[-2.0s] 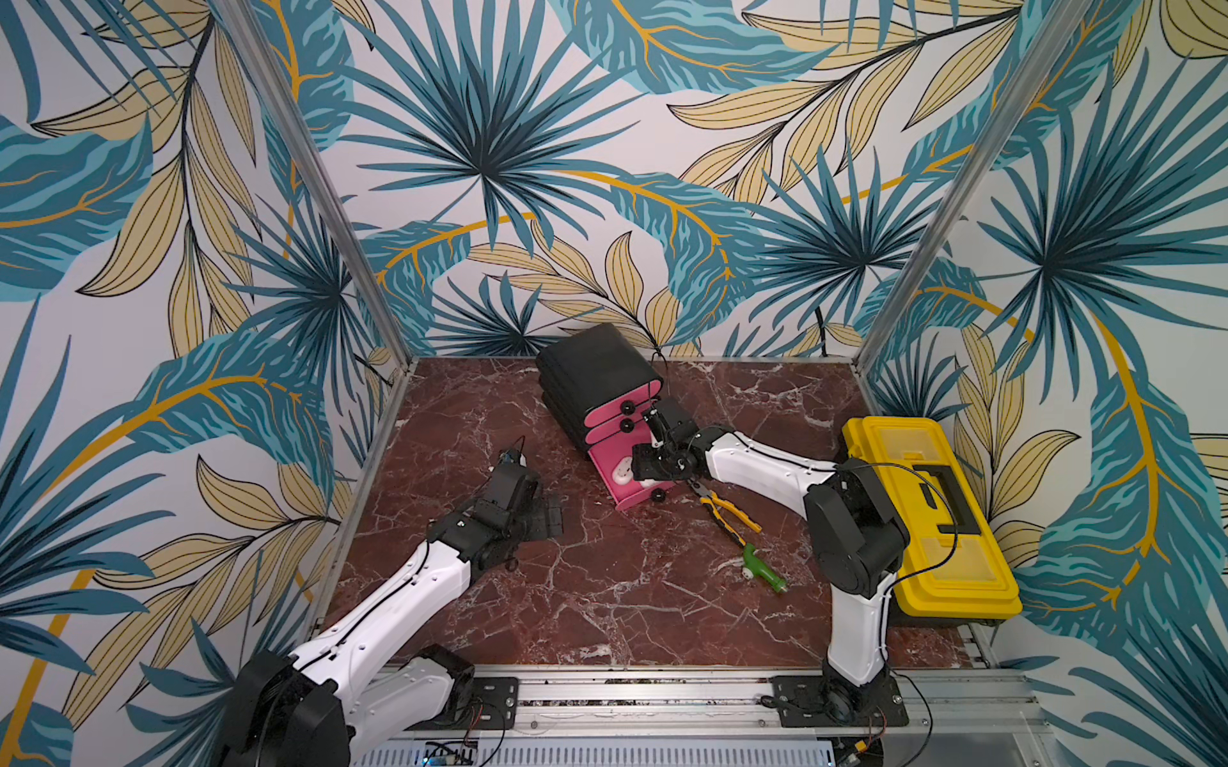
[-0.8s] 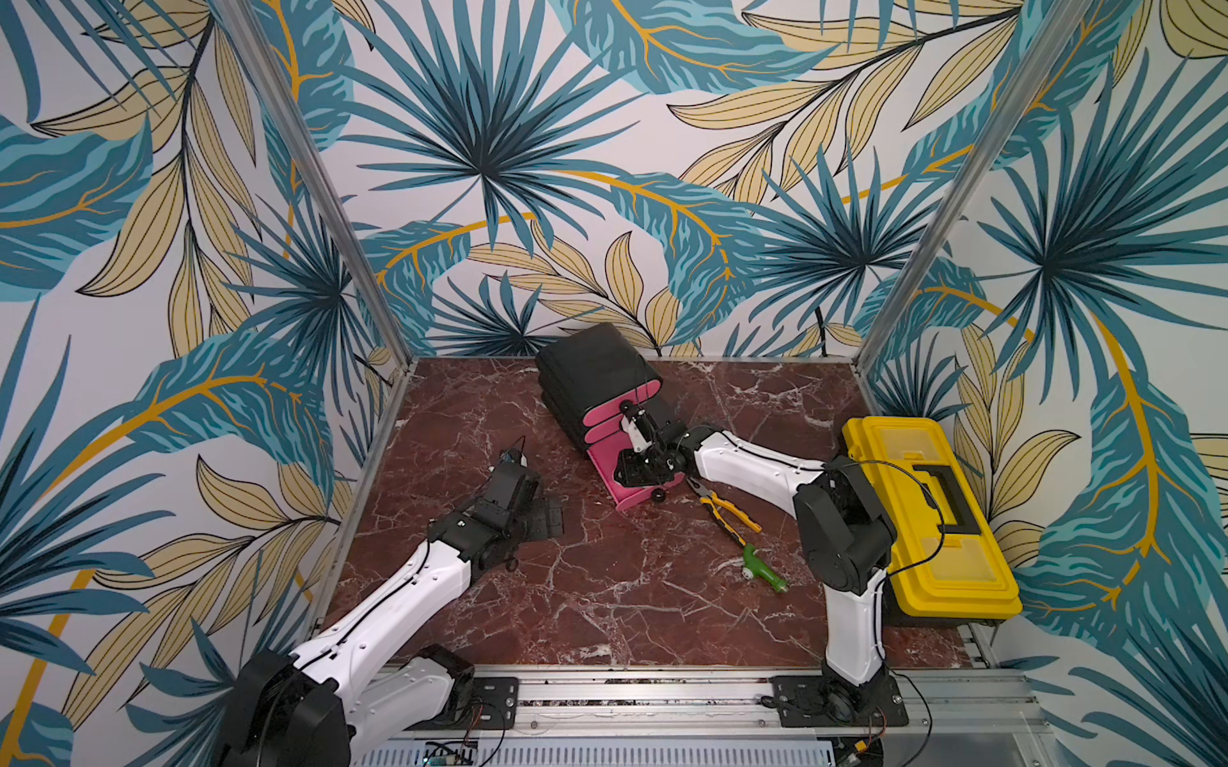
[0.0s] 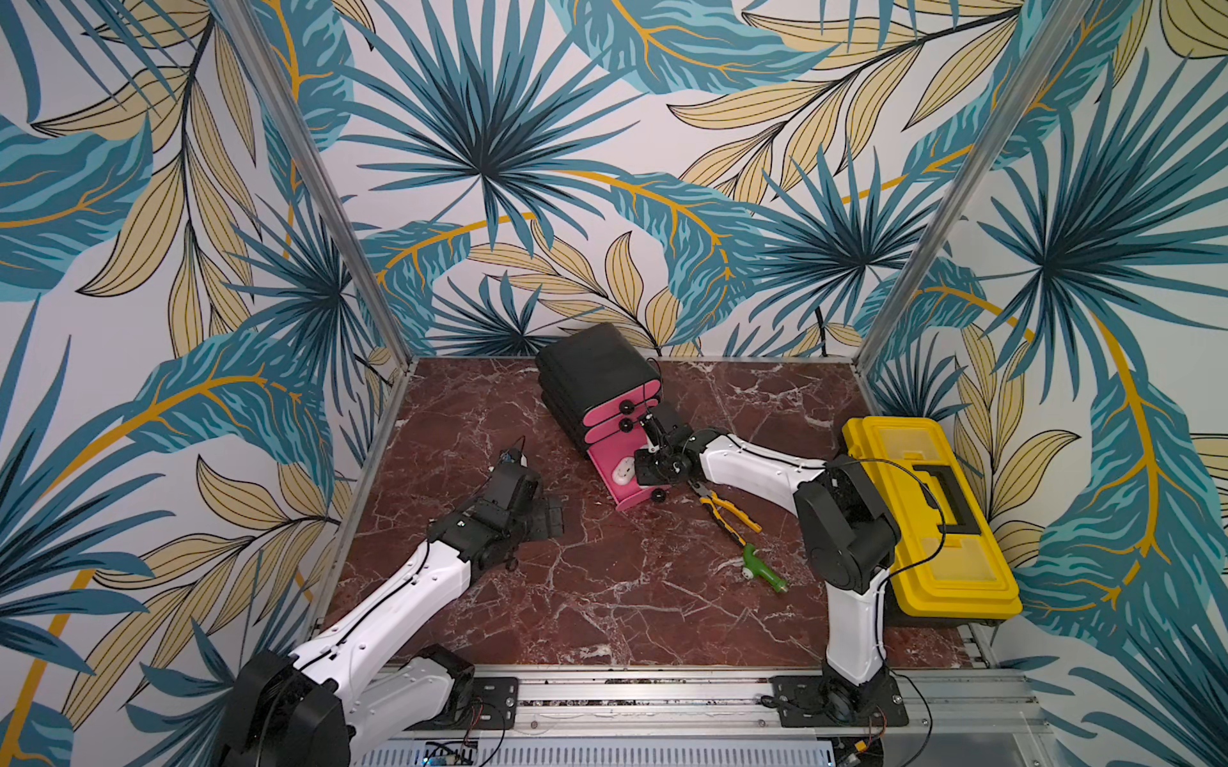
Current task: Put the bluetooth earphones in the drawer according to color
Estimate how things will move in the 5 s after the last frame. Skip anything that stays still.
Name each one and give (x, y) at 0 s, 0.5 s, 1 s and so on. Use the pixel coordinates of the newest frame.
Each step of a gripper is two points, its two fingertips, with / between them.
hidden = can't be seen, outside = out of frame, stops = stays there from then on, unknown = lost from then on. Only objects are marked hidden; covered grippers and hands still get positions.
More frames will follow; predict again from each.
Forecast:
pink drawer with black knob: (639, 466) (639, 466) (639, 466) (639, 466) (639, 466) (639, 466) (638, 465) (632, 456) (627, 451) stops
white oval earphone case: (626, 470) (626, 470) (626, 470) (626, 470) (626, 470) (626, 470) (625, 468) (619, 459) (616, 454) stops
white round earphone case: hidden (649, 477) (649, 477) (649, 477) (649, 477) (649, 477) (647, 475) (640, 465) (637, 460) stops
white round earphone case: hidden hidden (668, 468) (668, 468) (668, 468) (668, 468) (667, 466) (661, 456) (656, 451) stops
left gripper: (562, 533)/(560, 504) (575, 497)/(573, 467) (608, 409)/(611, 376) (623, 383)/(631, 354) (621, 387)/(630, 360) stops
right gripper: (637, 477)/(637, 454) (647, 472)/(648, 449) (658, 501)/(665, 481) (672, 521)/(679, 504) (670, 533)/(678, 518) (663, 526)/(669, 513) (650, 501)/(656, 490) (644, 484)/(649, 472) (641, 476)/(647, 464) (645, 475)/(651, 464) (646, 465)/(652, 454)

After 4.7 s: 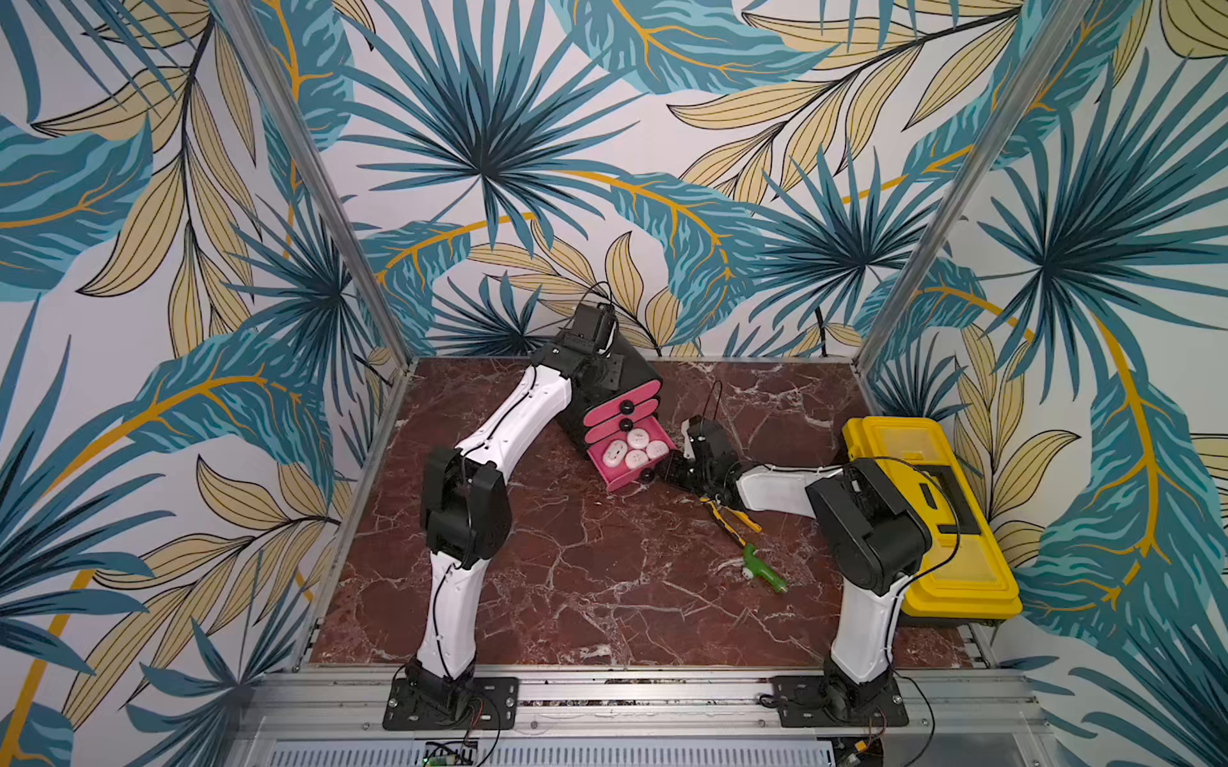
black cabinet with pink drawers: (599, 389) (599, 389) (599, 389) (599, 389) (599, 389) (599, 389) (599, 394) (600, 405) (600, 416) (615, 437) (625, 463)
pink drawer with black knob: (627, 451) (620, 438) (614, 428) (609, 419) (606, 416) (606, 416) (606, 420) (604, 430) (603, 439) (615, 462) (625, 488)
white round earphone case: (637, 460) (628, 447) (622, 437) hidden hidden hidden hidden hidden hidden hidden hidden
white round earphone case: (656, 451) (649, 438) (643, 428) hidden hidden hidden hidden hidden hidden hidden hidden
left gripper: (616, 387)/(624, 360) (616, 387)/(624, 360) (616, 387)/(624, 360) (615, 386)/(622, 359) (611, 382)/(619, 355) (574, 372)/(574, 344) (550, 373)/(546, 347) (556, 388)/(553, 364) (563, 404)/(559, 382) (579, 428)/(575, 406) (588, 453)/(584, 432)
right gripper: (647, 474)/(652, 462) (646, 460)/(652, 449) (644, 448)/(651, 438) (639, 443)/(646, 433) (657, 417)/(666, 408) (660, 366)/(668, 357) (646, 352)/(654, 342) (646, 374)/(652, 361) (645, 396)/(651, 381) (659, 423)/(666, 408) (674, 453)/(680, 439)

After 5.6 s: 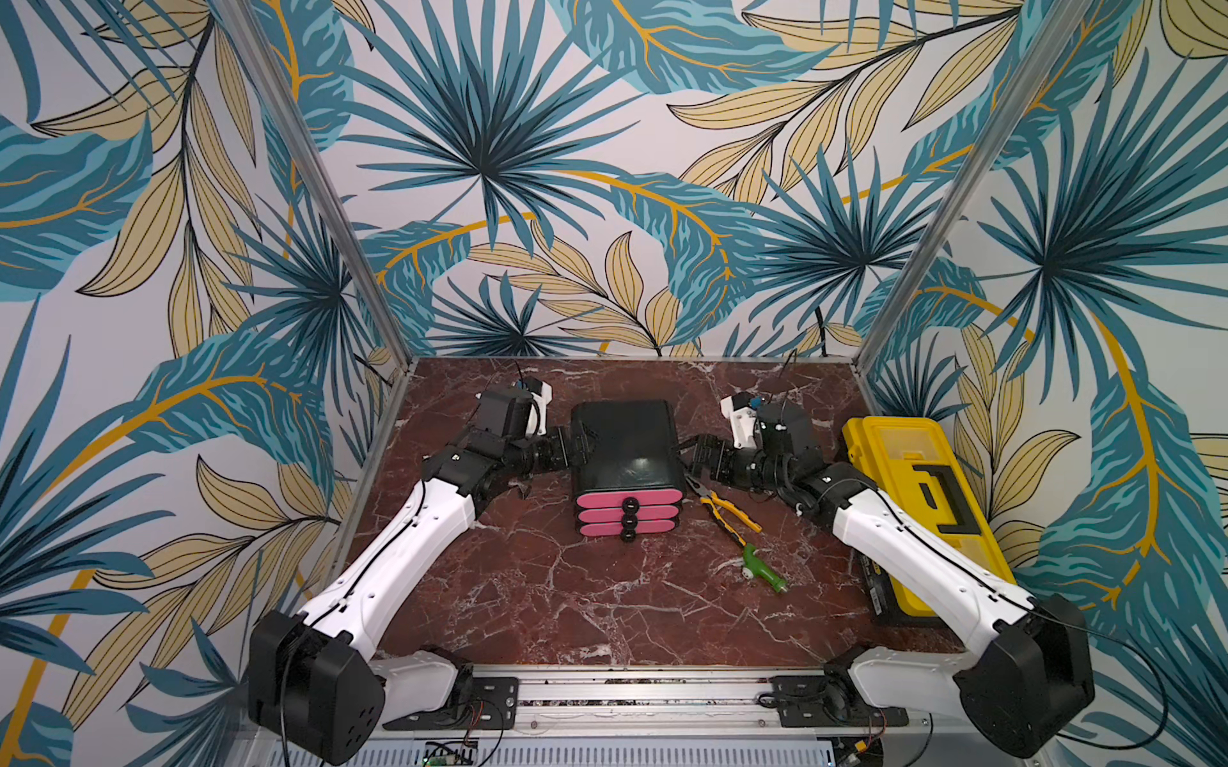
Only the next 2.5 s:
left gripper: (581, 456)/(576, 433) (538, 500)/(538, 462) (526, 495)/(521, 462) (508, 495)/(506, 466) (518, 489)/(516, 462) (519, 489)/(517, 462)
right gripper: (679, 454)/(687, 441) (731, 494)/(728, 463) (749, 497)/(749, 469) (773, 491)/(777, 466) (766, 491)/(769, 468) (764, 491)/(767, 468)

